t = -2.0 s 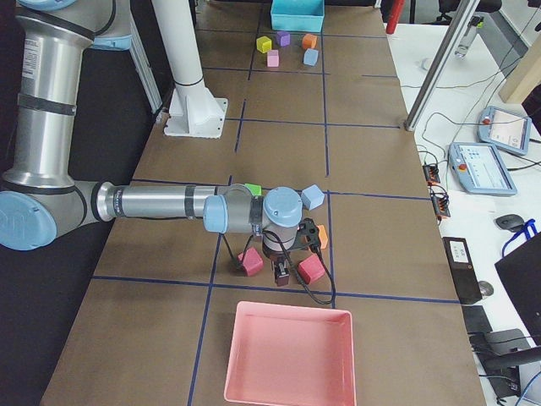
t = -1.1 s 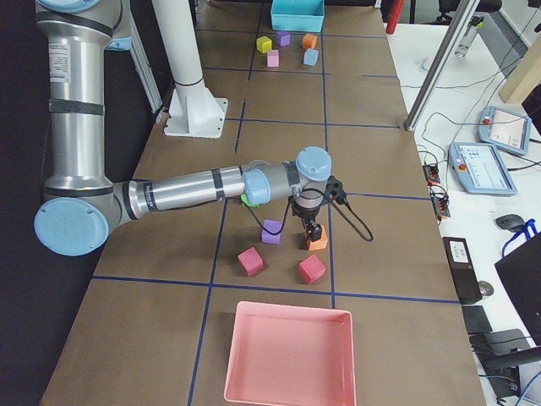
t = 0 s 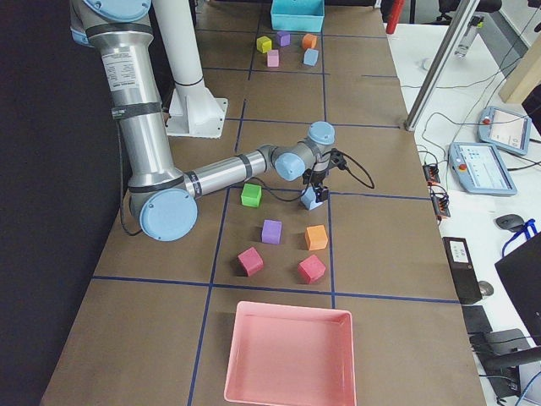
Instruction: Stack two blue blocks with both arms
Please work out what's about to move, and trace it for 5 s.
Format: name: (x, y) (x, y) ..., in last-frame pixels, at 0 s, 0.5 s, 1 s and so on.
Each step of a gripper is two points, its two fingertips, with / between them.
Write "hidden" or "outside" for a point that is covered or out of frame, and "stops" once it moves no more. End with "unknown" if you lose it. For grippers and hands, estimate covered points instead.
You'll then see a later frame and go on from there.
light blue block: (313, 197) (314, 196) (315, 193) (317, 146) (310, 124) (306, 115) stops
robot's left gripper: outside/(293, 1) outside/(293, 1) outside/(293, 1) outside/(293, 1) outside/(293, 1) outside/(293, 1) outside/(293, 1) outside/(293, 1) outside/(295, 1) outside outside
robot's right gripper: (306, 184)/(317, 200) (302, 190)/(313, 206) (309, 187)/(315, 197) (314, 146)/(314, 157) (309, 116)/(307, 124) (304, 113)/(302, 121) (308, 104)/(305, 117) (321, 100)/(320, 114) (329, 143)/(335, 161) (312, 207)/(324, 230) (276, 253)/(286, 282)

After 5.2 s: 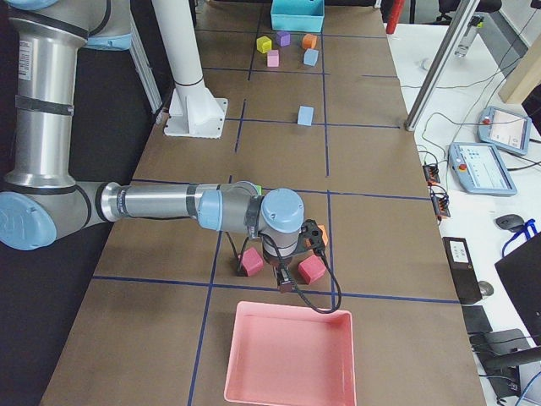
light blue block: (311, 57) (311, 57) (311, 57) (311, 57) (314, 60) (317, 63) (317, 72) (312, 89) (308, 103) stops
robot's left gripper: outside/(311, 5) (314, 25)/(307, 32) (313, 45)/(308, 51) (312, 54)/(307, 61) (312, 58)/(309, 64) (316, 58)/(313, 62) (317, 74)/(317, 79) (311, 99)/(310, 105) (307, 103)/(306, 110) (307, 104)/(305, 112) (309, 96)/(307, 107)

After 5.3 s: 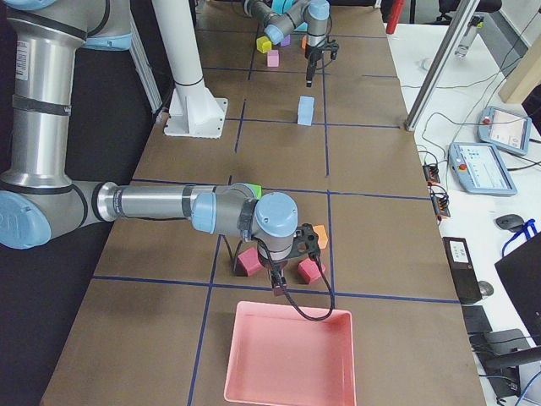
robot's left gripper: (312, 80)/(309, 90) (317, 44)/(312, 53) (314, 4)/(310, 11) outside/(296, 0) outside/(291, 1) stops

